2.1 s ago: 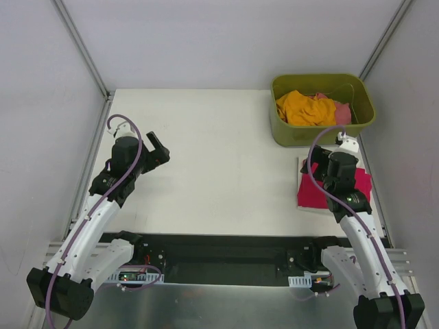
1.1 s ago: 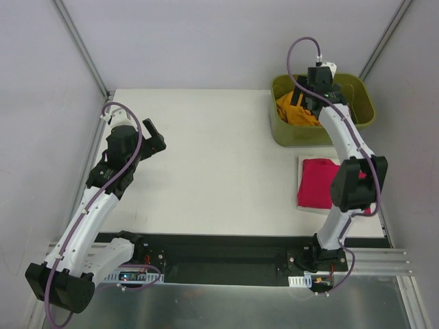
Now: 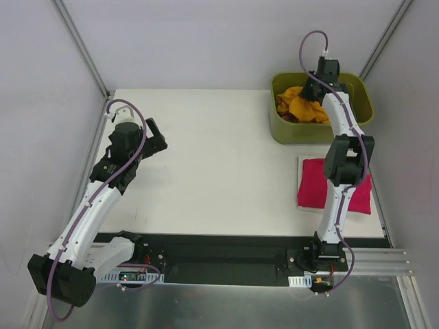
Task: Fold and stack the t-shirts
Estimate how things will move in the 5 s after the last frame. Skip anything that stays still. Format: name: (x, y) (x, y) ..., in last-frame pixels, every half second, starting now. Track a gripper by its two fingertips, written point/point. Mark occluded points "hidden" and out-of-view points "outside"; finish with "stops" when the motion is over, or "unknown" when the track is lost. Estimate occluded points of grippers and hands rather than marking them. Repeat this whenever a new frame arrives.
orange t-shirt: (305, 107) (299, 66) (225, 85) (212, 199) (212, 201) (212, 201) (215, 197) (223, 192) (232, 189) (236, 143) (229, 140)
robot's left gripper: (138, 146)/(163, 137) (138, 145)/(162, 136) (136, 148)/(159, 137) (131, 161)/(152, 148) (149, 185)/(169, 173) (160, 208)/(178, 195) (163, 215)/(182, 202) (170, 218)/(186, 207) (186, 210)/(189, 209) (164, 142)/(165, 142) (91, 123)/(92, 123)
robot's right gripper: (302, 94)/(302, 94) (320, 37)/(321, 37) (240, 63)/(241, 62) (240, 124)/(263, 119) (233, 180)/(253, 170) (237, 205)/(251, 202) (243, 183)/(244, 183) (273, 149)/(273, 149) (281, 154)/(281, 154) (310, 130)/(311, 130) (361, 133)/(361, 133)

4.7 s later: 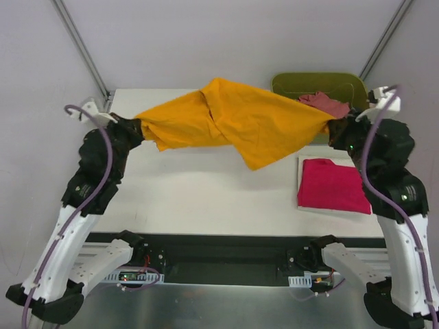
orange t-shirt: (237, 121) (225, 150) (217, 166) (209, 178) (206, 182) stops
robot's left gripper: (136, 119)/(137, 119) (94, 125)/(94, 124) (81, 136)/(82, 135) (114, 140)/(126, 132) (120, 171)/(140, 155) (120, 189)/(128, 178) (124, 186)/(129, 180) (128, 182)/(128, 182) (124, 167)/(125, 167) stops
robot's right gripper: (332, 121)/(332, 121) (353, 134)/(353, 134) (362, 146)/(362, 146) (303, 146)/(319, 147) (290, 151)/(315, 154) (278, 163)/(301, 165) (279, 165)/(302, 166) (280, 165)/(303, 166) (253, 192)/(274, 186) (245, 226)/(256, 219) (247, 227)/(254, 223)

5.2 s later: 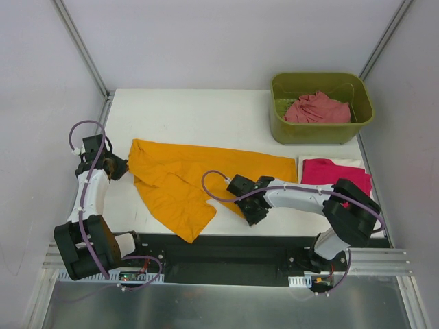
orange t-shirt: (206, 182) (200, 180) (199, 172) (207, 158) (194, 163) (199, 176) (203, 172) (203, 175) (204, 184) stops
robot's left gripper: (126, 168)/(126, 168) (126, 159)/(126, 158) (99, 107)/(99, 107) (25, 85)/(26, 84) (39, 33)/(41, 33) (140, 105)/(140, 104) (147, 104)/(147, 104) (143, 124)/(144, 124) (136, 150)/(136, 149) (137, 165)/(138, 164) (140, 185)/(144, 181)
robot's right gripper: (251, 225)/(254, 223) (256, 192)/(256, 192) (288, 121)/(288, 121) (389, 102)/(389, 102) (347, 105)/(347, 105) (281, 126)/(281, 126) (273, 123)/(273, 123) (278, 126)/(278, 126) (281, 129)/(281, 129) (285, 131)/(285, 131) (286, 149)/(291, 147)

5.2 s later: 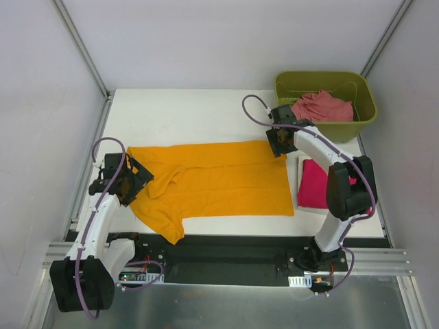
orange t-shirt: (205, 184) (205, 184) (205, 184) (205, 184) (205, 184) (204, 184) (203, 184) (199, 182) (195, 178) (192, 166) (192, 165)
robot's left gripper: (135, 196)/(151, 178) (139, 173)/(154, 155) (143, 166)/(156, 148) (142, 167)/(155, 150) (143, 167)/(155, 149) (142, 165)/(155, 147) (141, 163)/(154, 146) (147, 152)/(162, 137) (141, 151)/(155, 136) (142, 135)/(155, 120) (139, 148)/(153, 131)
robot's right gripper: (280, 154)/(294, 149) (217, 168)/(233, 159) (178, 190)/(186, 182) (174, 182)/(179, 176) (178, 179)/(178, 178) (185, 182)/(186, 181) (202, 179)/(219, 164) (249, 149)/(271, 146) (250, 152)/(271, 151) (246, 143)/(266, 140) (240, 146)/(260, 141)

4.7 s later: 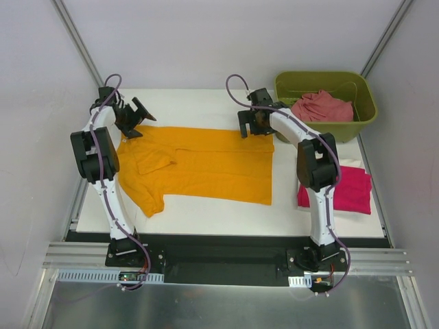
robot's left gripper: (142, 134)/(155, 119) (146, 187)/(161, 169) (144, 223)/(153, 206) (144, 222)/(149, 214) (148, 214)/(149, 214) (139, 201)/(140, 201) (133, 204)/(134, 204) (133, 204)/(133, 203) (132, 204)/(132, 204) (132, 208)/(132, 207) (141, 184)/(141, 183)
robot's right gripper: (244, 137)/(264, 134) (235, 167)/(255, 162) (237, 182)/(258, 176) (237, 180)/(257, 174) (240, 180)/(260, 174) (244, 183)/(265, 177) (255, 196)/(276, 189) (262, 204)/(272, 203) (269, 204)/(269, 204) (271, 217)/(271, 217) (268, 196)/(268, 196)

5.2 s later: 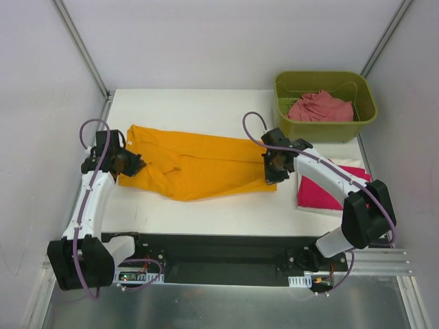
orange t-shirt: (198, 164) (197, 157) (196, 154) (197, 156) (198, 156) (208, 155) (224, 154) (229, 154) stops
robot's left gripper: (144, 164)/(144, 163) (141, 137)/(141, 136) (153, 112)/(154, 112) (150, 122)/(165, 109) (156, 144)/(170, 129) (165, 138)/(177, 122) (216, 112)/(226, 97) (213, 104)/(224, 90) (201, 97)/(214, 85) (194, 202)/(211, 191) (200, 220)/(209, 216)
robot's right gripper: (269, 183)/(269, 183) (275, 171)/(275, 171) (277, 170)/(277, 170) (271, 164)/(294, 167) (245, 168)/(266, 166) (236, 195)/(257, 191) (213, 218)/(228, 204) (238, 198)/(259, 188) (247, 195)/(268, 186) (250, 211)/(271, 203) (249, 225)/(264, 221)

